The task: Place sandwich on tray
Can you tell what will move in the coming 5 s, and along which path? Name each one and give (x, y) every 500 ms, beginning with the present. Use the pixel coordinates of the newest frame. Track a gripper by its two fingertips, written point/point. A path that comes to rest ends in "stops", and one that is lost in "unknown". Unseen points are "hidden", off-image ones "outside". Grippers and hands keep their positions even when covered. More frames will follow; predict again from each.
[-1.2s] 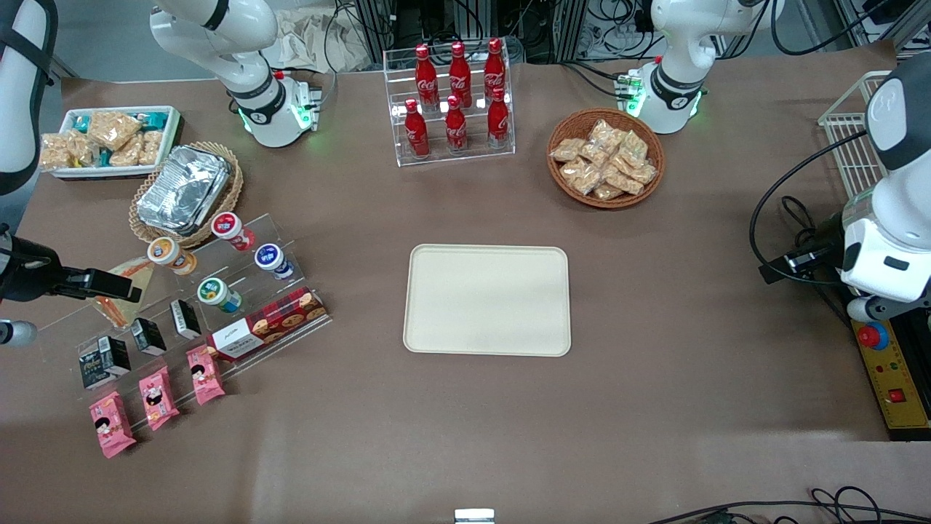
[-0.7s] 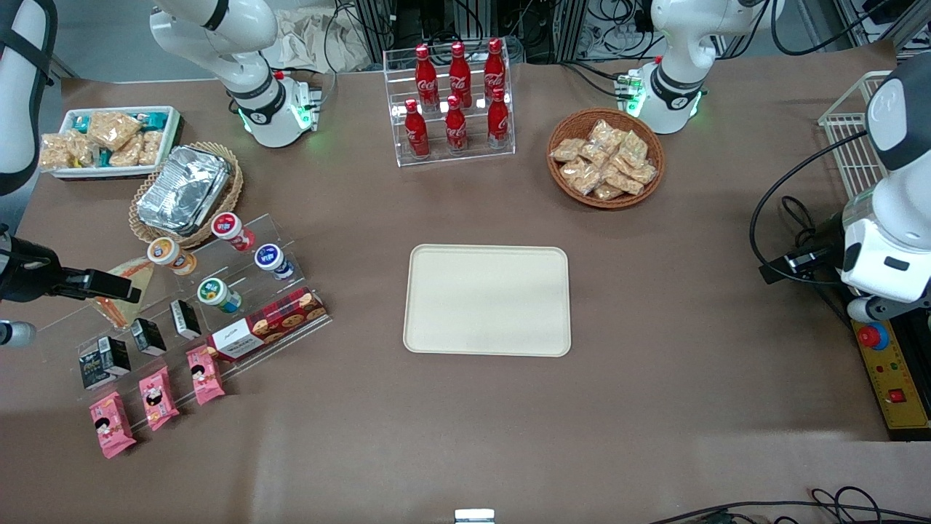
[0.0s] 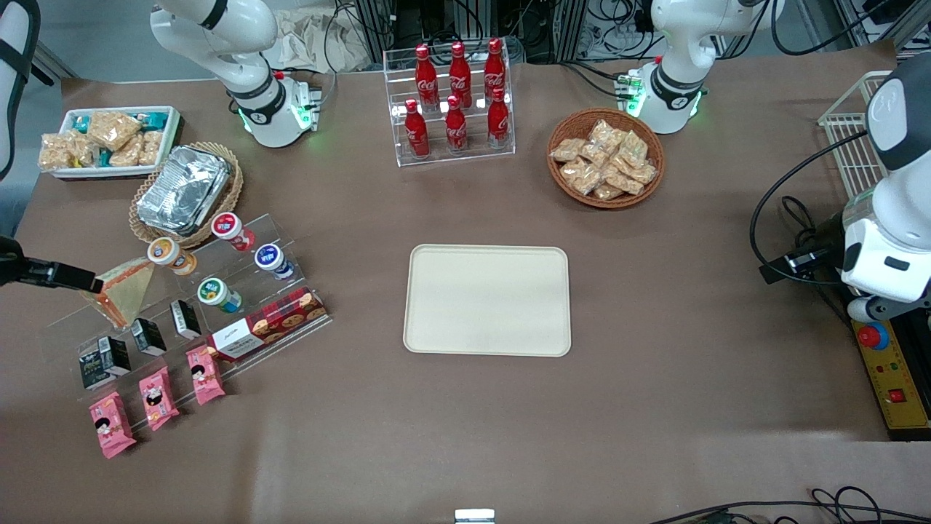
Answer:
wrapped triangular sandwich: (122, 290) (122, 290) (122, 290) (122, 290) (122, 290) (122, 290) (122, 290) (122, 290) (109, 292) (119, 300) (197, 308)
gripper: (50, 281)/(101, 288) (37, 281)/(86, 285) (65, 284)/(111, 287) (61, 282)/(109, 286) (62, 285)/(109, 287) (71, 288)/(117, 290) (80, 289)/(125, 291) (99, 290)/(131, 292) (92, 289)/(114, 290) (70, 299)/(98, 293) (209, 301)/(234, 285)

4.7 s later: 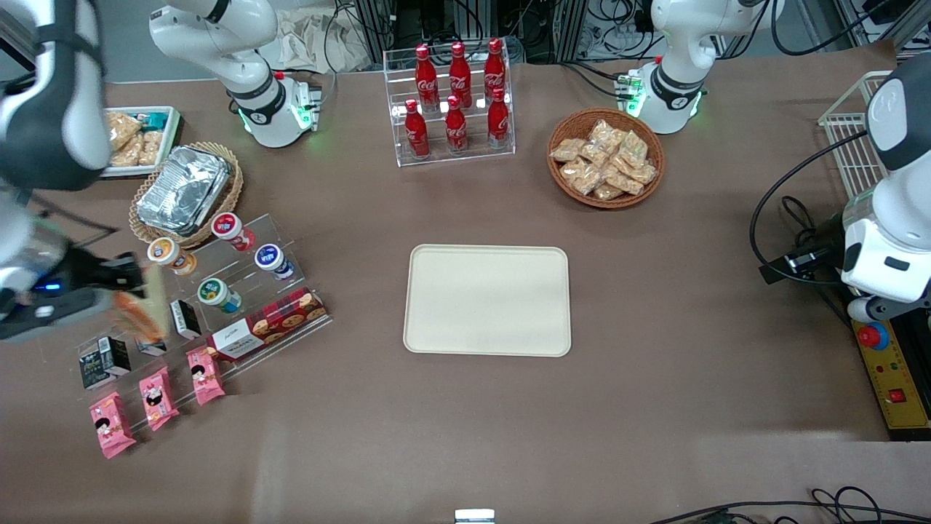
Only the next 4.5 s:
wrapped triangular sandwich: (141, 306) (253, 309) (365, 313) (450, 319) (460, 331) stops
gripper: (118, 304)/(146, 293) (281, 300)/(302, 282) (384, 305)/(398, 285) (447, 321)/(451, 302) (459, 335)/(461, 317) (464, 338)/(467, 319) (467, 342)/(477, 307) (390, 366)/(414, 327) (270, 358)/(304, 321) (128, 317)/(170, 291)

